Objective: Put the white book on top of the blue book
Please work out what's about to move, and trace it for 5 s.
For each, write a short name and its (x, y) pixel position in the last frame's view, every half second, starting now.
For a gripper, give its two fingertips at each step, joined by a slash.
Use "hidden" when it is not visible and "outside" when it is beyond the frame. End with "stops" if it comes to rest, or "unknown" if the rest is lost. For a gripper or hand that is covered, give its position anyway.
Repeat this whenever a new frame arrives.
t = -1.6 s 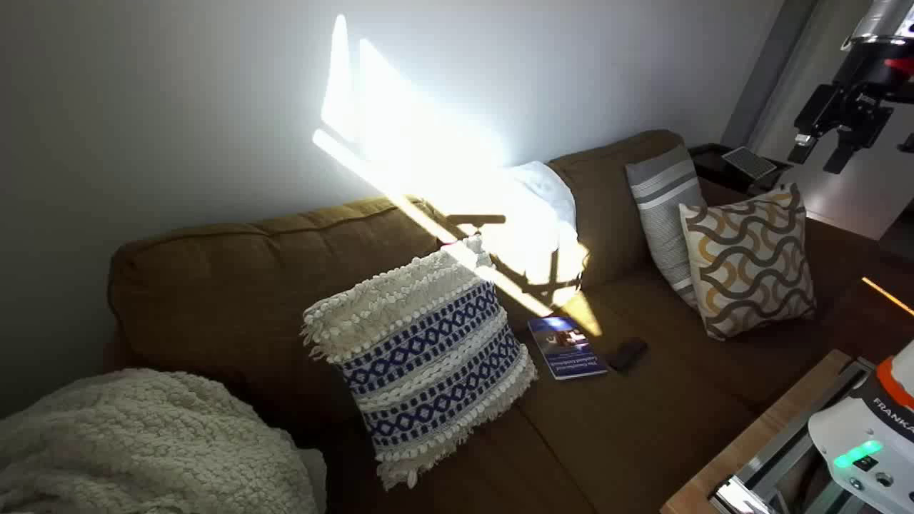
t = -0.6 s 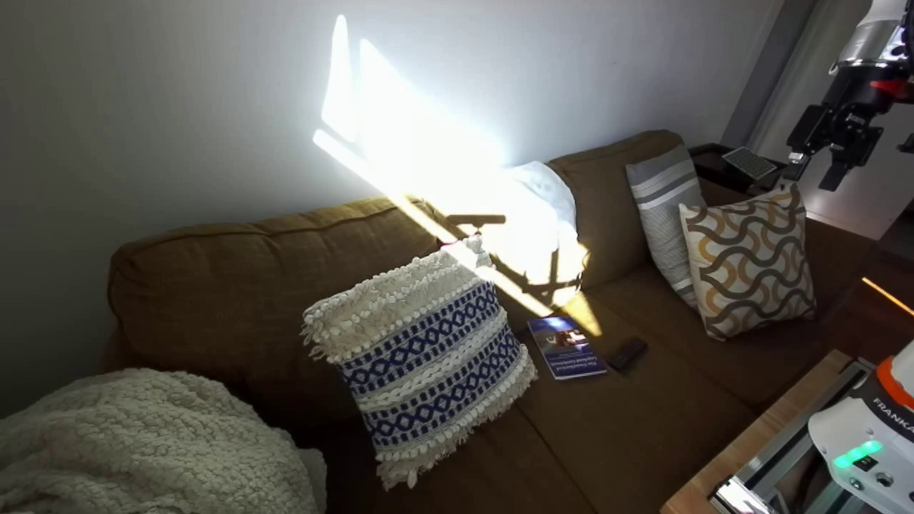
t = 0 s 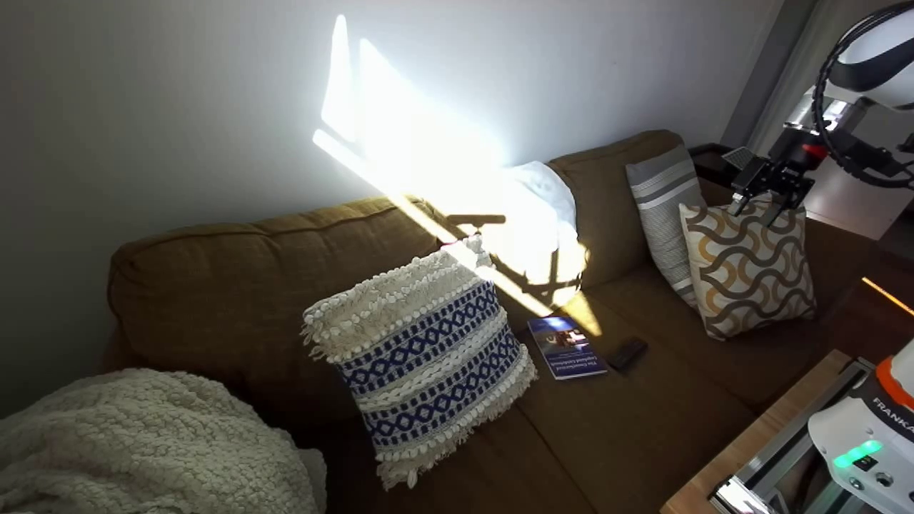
gripper: (761, 225)/(732, 216) (718, 249)/(695, 243) (716, 249)/(693, 243) (704, 274)/(681, 267) (666, 297)/(645, 293) (637, 318)/(618, 313) (633, 315)/(614, 310) (612, 326)/(593, 321) (596, 343)/(578, 336) (587, 350)/(576, 345) (578, 346)/(574, 344)

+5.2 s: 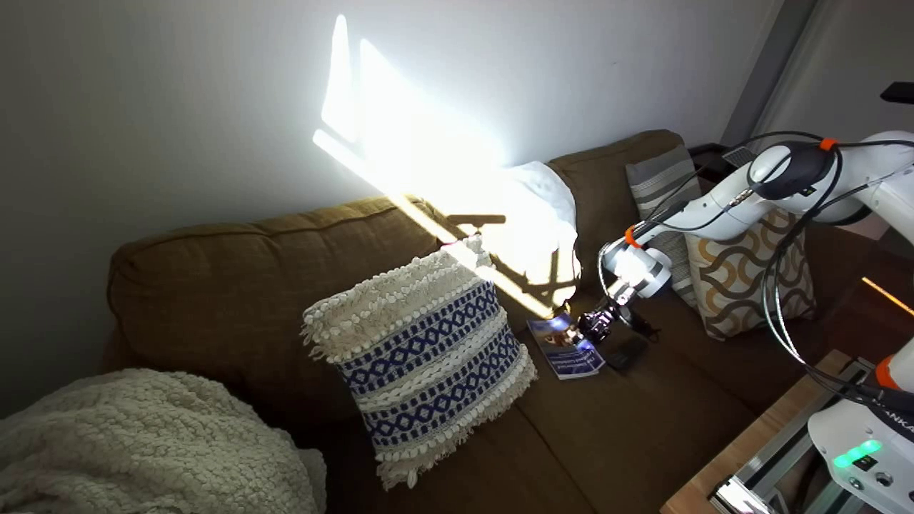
blue book: (566, 344) (576, 336) (593, 326) (606, 317) (601, 313) (602, 315) stops
black remote control: (627, 353) (631, 351) (640, 346) (647, 341) stops
gripper: (577, 345)/(575, 344) (587, 339)/(585, 338) (613, 323)/(610, 322) (620, 314)/(618, 314) (613, 308)/(610, 307) (615, 311)/(605, 310) (632, 315)/(616, 316) (628, 316)/(610, 315) (601, 337)/(583, 328) (587, 352)/(569, 340) (582, 355)/(563, 344)

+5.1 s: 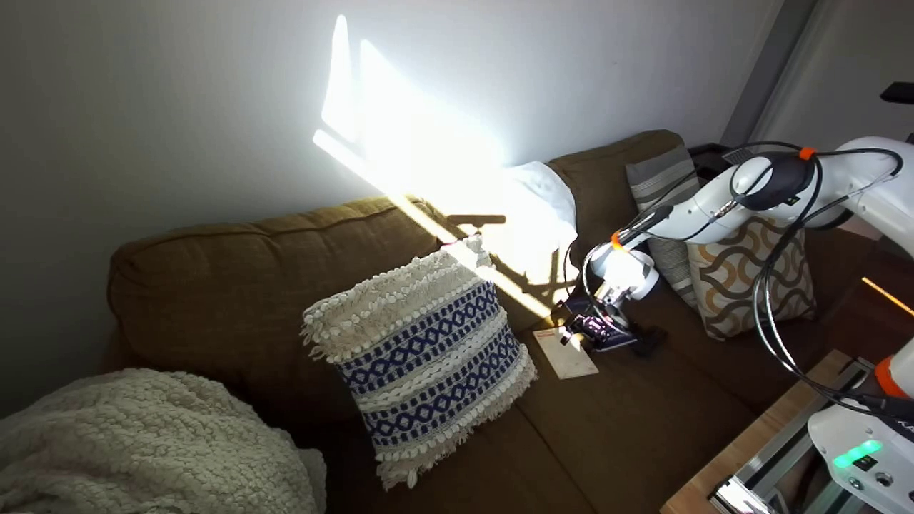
white book: (566, 351) (566, 351) (578, 338) (591, 325) (604, 313) (610, 314) (606, 311) (603, 313) (593, 319) stops
gripper: (581, 355)/(563, 344) (572, 356)/(562, 351) (564, 349)/(562, 347) (577, 329)/(575, 328) (606, 311)/(604, 310) (614, 313)/(612, 312) (608, 312)/(606, 311) (604, 315)/(602, 314) (614, 318)/(605, 315) (622, 313)/(607, 308) (628, 297)/(612, 292)

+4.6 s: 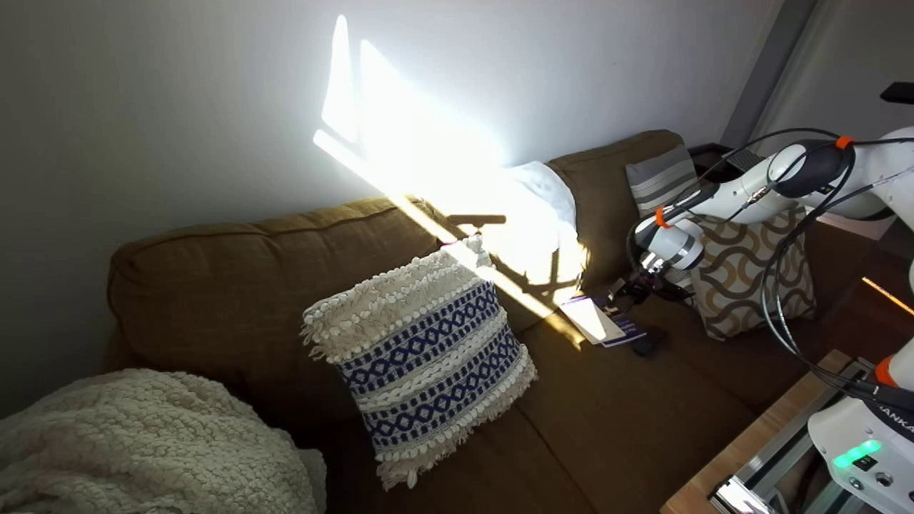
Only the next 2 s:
gripper: (623, 310)/(608, 306) (631, 294)/(615, 289) (653, 283)/(633, 279) (661, 278)/(639, 274) (661, 278)/(639, 274)

